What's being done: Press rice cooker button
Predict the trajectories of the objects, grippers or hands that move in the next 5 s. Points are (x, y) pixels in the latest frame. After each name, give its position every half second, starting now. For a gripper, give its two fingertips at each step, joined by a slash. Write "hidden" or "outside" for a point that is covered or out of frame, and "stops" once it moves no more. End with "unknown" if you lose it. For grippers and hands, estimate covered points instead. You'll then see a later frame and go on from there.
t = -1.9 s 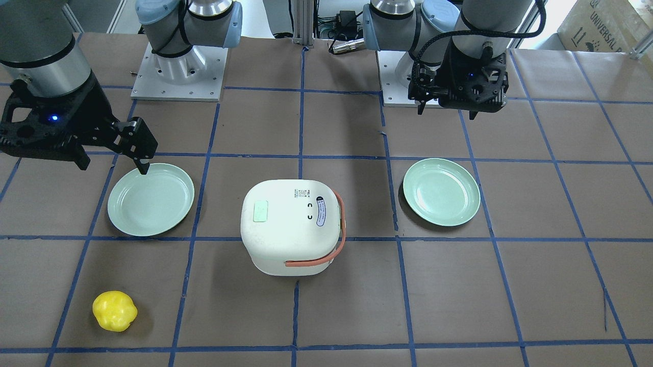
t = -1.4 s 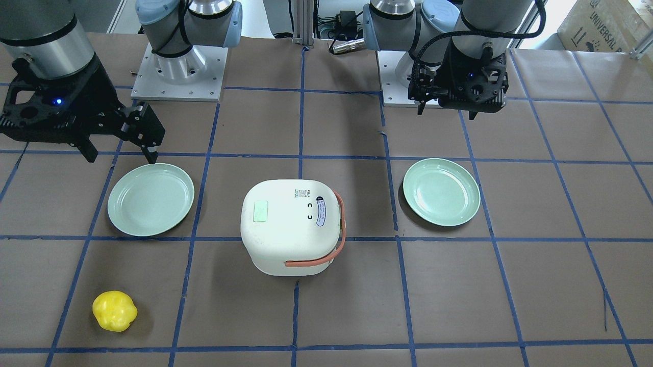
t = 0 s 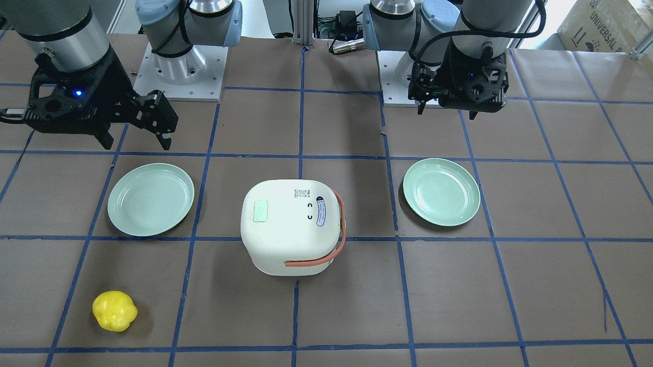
left gripper: (108, 148)/(166, 148) (119, 145)/(172, 144) (131, 142)/(177, 141) (145, 146)/(165, 145) (164, 153)/(169, 153) (190, 164)/(194, 164) (215, 176)/(219, 176) (230, 185)/(234, 185) (241, 194)/(246, 194) (253, 203)/(257, 203) (258, 208)/(263, 208)

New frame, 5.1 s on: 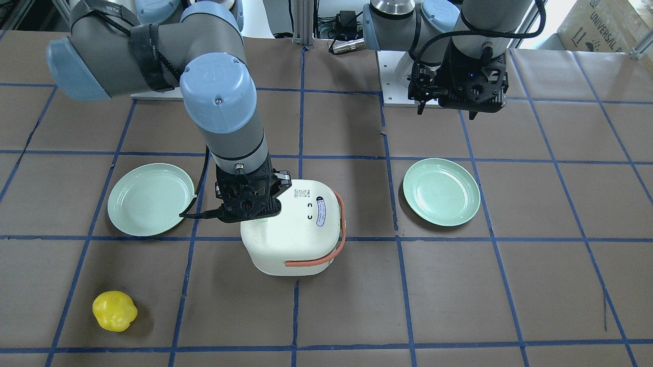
left gripper: (259, 209)/(263, 209) (259, 211)/(263, 211) (259, 214)/(263, 214) (258, 211)/(262, 211) (243, 200)/(257, 200) (223, 187)/(250, 186) (147, 186)/(202, 188) (110, 190)/(173, 194) (125, 173)/(184, 173) (129, 154)/(186, 154) (129, 134)/(185, 136)

